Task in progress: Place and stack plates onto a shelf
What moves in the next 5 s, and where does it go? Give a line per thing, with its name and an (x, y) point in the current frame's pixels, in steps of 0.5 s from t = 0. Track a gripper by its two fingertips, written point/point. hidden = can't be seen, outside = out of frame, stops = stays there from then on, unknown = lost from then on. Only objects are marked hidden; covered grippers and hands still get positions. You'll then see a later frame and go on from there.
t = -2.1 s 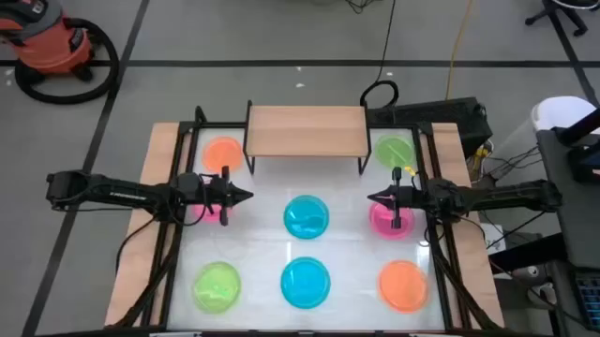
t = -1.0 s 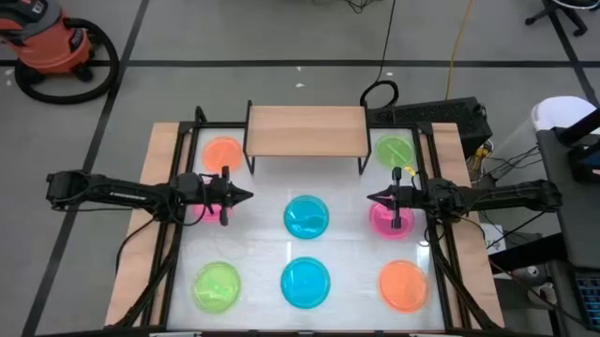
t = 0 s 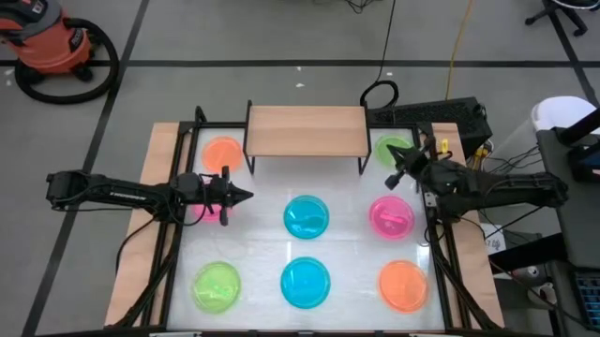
green plastic plate: (395, 152) (395, 152) (395, 152) (394, 152) (398, 152) (405, 154) (403, 124) (366, 113) (339, 131) (337, 135) (337, 136)
robot's right gripper: (387, 146)/(387, 146) (382, 171)/(384, 168) (388, 174)/(395, 167) (390, 172)/(398, 166) (394, 170)/(395, 169) (392, 163)/(392, 163) (389, 135)/(389, 135) (352, 129)/(352, 129) (330, 151)/(330, 151) (330, 150)/(330, 150) (324, 159)/(326, 151)

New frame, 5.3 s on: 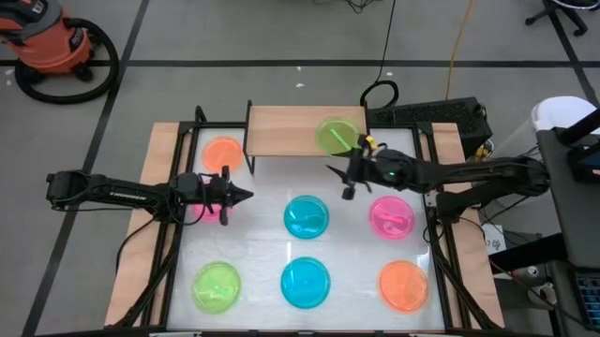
green plastic plate: (217, 286) (217, 286) (217, 286) (217, 286) (217, 286) (216, 287) (216, 287) (216, 287) (216, 290) (248, 264) (305, 168)
robot's left gripper: (254, 195)/(254, 196) (254, 194)/(254, 195) (260, 199)/(260, 200) (265, 199)/(265, 199) (251, 228)/(250, 229) (236, 248)/(235, 249) (226, 253)/(224, 261) (223, 259)/(221, 267) (224, 265)/(224, 266) (249, 247)/(248, 247) (296, 135)/(296, 135)
robot's right gripper: (327, 165)/(330, 155) (349, 186)/(351, 175) (358, 194)/(360, 183) (358, 198)/(359, 187) (358, 198)/(359, 187) (357, 198)/(358, 188) (357, 199)/(358, 188) (353, 202)/(354, 191) stops

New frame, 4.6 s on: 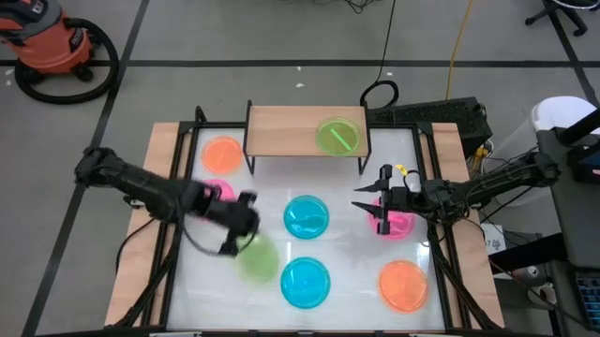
green plastic plate: (256, 257) (317, 146) (337, 137) stops
robot's left gripper: (260, 230)/(260, 230) (304, 127)/(304, 127) (325, 115)/(325, 115) (324, 109)/(324, 109) (326, 104)/(328, 108) (315, 94)/(316, 100) (297, 130)/(296, 138) (284, 162)/(283, 169) stops
robot's right gripper: (352, 201)/(353, 191) (352, 199)/(353, 189) (352, 197)/(353, 186) (353, 195)/(355, 184) (353, 195)/(355, 185) (350, 193)/(353, 183) (335, 213)/(336, 203) (327, 236)/(326, 227) (322, 234)/(321, 225) (323, 229)/(322, 221) (322, 225)/(322, 224)

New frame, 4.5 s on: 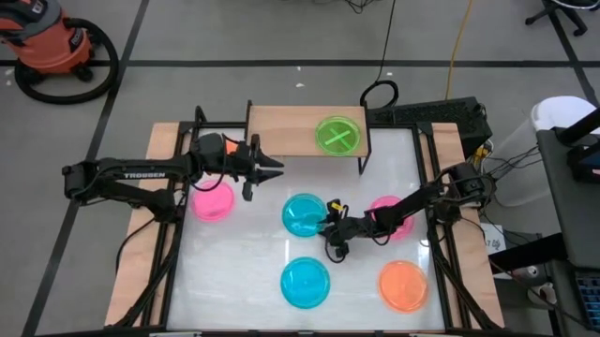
blue plastic plate: (305, 215) (309, 210) (313, 205) (314, 204) (314, 204) (317, 199) (322, 193) (323, 191) (323, 191) (326, 189) (327, 194)
robot's right gripper: (323, 229)/(322, 221) (322, 225)/(322, 224) (318, 225)/(318, 225) (332, 224)/(331, 217) (333, 222)/(331, 213) (333, 215)/(332, 210) (327, 216)/(327, 216) (329, 213)/(329, 211) (332, 210)/(332, 201) (333, 209)/(333, 208) (330, 213)/(330, 213)

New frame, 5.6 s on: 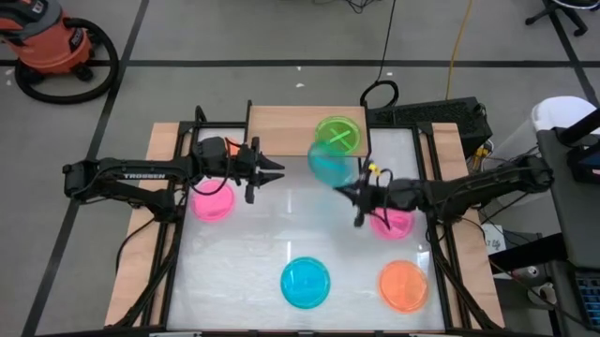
blue plastic plate: (331, 163) (335, 148) (338, 136) stops
robot's left gripper: (285, 168)/(285, 175) (285, 166)/(285, 173) (286, 175)/(285, 182) (296, 218)/(294, 224) (301, 252)/(299, 258) (306, 253)/(302, 265) (303, 256)/(299, 269) (302, 257)/(301, 263) (302, 256)/(300, 260) (303, 253)/(300, 263) (304, 254)/(301, 266)
robot's right gripper: (333, 185)/(333, 185) (335, 151)/(335, 151) (333, 155)/(336, 146) (342, 163)/(345, 152) (343, 188)/(345, 176) stops

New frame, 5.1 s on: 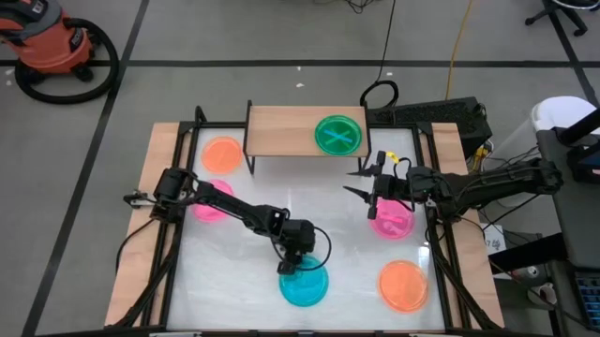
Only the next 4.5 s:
blue plastic plate: (304, 280) (313, 227) (323, 174) (331, 137) (337, 131) stops
robot's left gripper: (304, 255)/(302, 265) (305, 250)/(305, 251) (311, 170)/(311, 170) (324, 111)/(324, 111) (323, 108)/(325, 111) (320, 89)/(323, 97) (312, 127)/(311, 141) (287, 135)/(288, 147) (254, 147)/(256, 158) (255, 149)/(257, 160)
robot's right gripper: (344, 186)/(346, 174) (344, 186)/(346, 174) (351, 192)/(352, 180) (351, 195)/(352, 182) (350, 196)/(351, 184) (350, 196)/(351, 184) (351, 193)/(353, 181) (351, 193)/(354, 182) (346, 190)/(349, 180) (364, 209)/(367, 200)

